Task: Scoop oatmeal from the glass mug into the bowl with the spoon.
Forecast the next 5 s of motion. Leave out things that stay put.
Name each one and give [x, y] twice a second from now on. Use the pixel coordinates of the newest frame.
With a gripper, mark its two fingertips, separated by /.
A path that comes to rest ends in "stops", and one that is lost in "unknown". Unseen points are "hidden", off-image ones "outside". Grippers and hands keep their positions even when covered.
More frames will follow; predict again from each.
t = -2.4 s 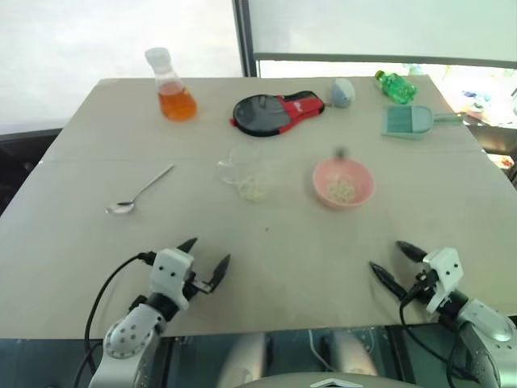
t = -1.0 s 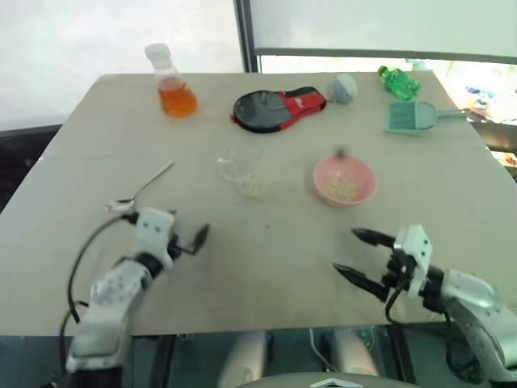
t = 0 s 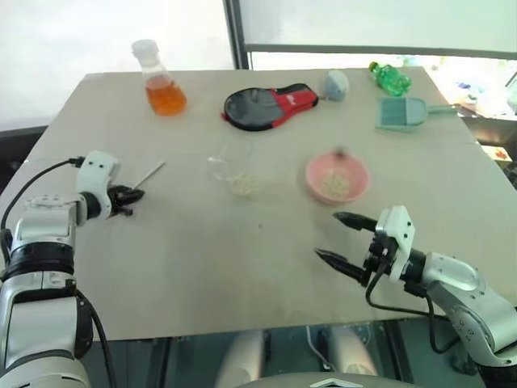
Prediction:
metal spoon: [132, 189] [170, 184] [221, 175] [271, 166] [280, 175] [287, 175] [289, 176] [311, 168] [318, 159] [318, 160] [311, 121]
glass mug: [237, 168] [236, 169] [238, 168] [241, 167] [241, 167] [241, 167] [241, 167] [241, 167] [241, 167] [241, 167] [253, 168]
left gripper: [139, 190]/[145, 193] [170, 184]/[174, 186] [219, 175]/[222, 178] [267, 166]/[271, 170] [276, 175]/[279, 179] [283, 175]/[286, 180] [281, 166]/[295, 187] [197, 161]/[228, 175] [194, 162]/[222, 173] [207, 150]/[222, 161] [229, 149]/[235, 156]
right gripper: [314, 249]/[332, 214] [309, 225]/[329, 195] [301, 196]/[323, 171] [292, 167]/[317, 148] [284, 151]/[309, 143] [293, 145]/[306, 142] [301, 142]/[308, 140] [327, 134]/[334, 132] [335, 124]/[343, 123] [335, 125]/[342, 124] [330, 79]/[338, 78]

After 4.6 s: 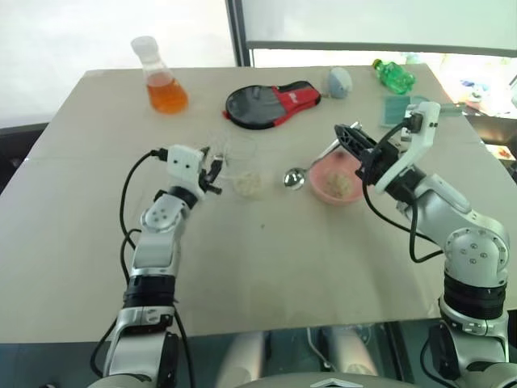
metal spoon: [317, 161] [309, 111] [292, 140] [284, 164] [295, 141] [304, 141] [313, 137] [317, 139] [320, 139] [325, 135] [329, 132]
glass mug: [241, 167] [256, 169] [274, 168] [274, 167] [277, 168] [279, 168] [283, 169] stops
left gripper: [209, 147]/[221, 158] [233, 149]/[239, 156] [255, 147]/[259, 152] [260, 141]/[264, 145] [262, 141]/[266, 145] [263, 144]/[267, 148] [267, 145]/[269, 150] stops
right gripper: [334, 126]/[342, 125] [329, 67]/[337, 67] [296, 108]/[302, 105] [279, 139]/[285, 135] [298, 108]/[305, 105] [315, 108]/[322, 105] [336, 103]/[342, 100] [342, 110]/[348, 107] [348, 115]/[353, 112] [356, 116]/[360, 112] [364, 118]/[367, 112]

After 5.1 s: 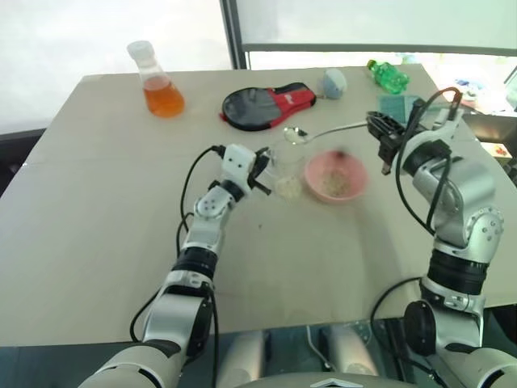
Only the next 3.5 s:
metal spoon: [330, 131] [343, 137] [349, 145] [341, 92] [305, 135] [299, 147] [295, 159] [292, 166]
left gripper: [267, 148]/[270, 153] [262, 149]/[265, 154] [256, 150]/[259, 155] [254, 150]/[258, 155] [259, 149]/[263, 154] [258, 152]/[266, 159] [255, 157]/[269, 166] [248, 160]/[266, 171]
right gripper: [366, 118]/[368, 112] [367, 117]/[371, 113] [359, 113]/[364, 111] [364, 56]/[370, 53] [317, 99]/[324, 96] [315, 99]/[324, 96] [319, 96]/[330, 94] [330, 95]/[348, 93]

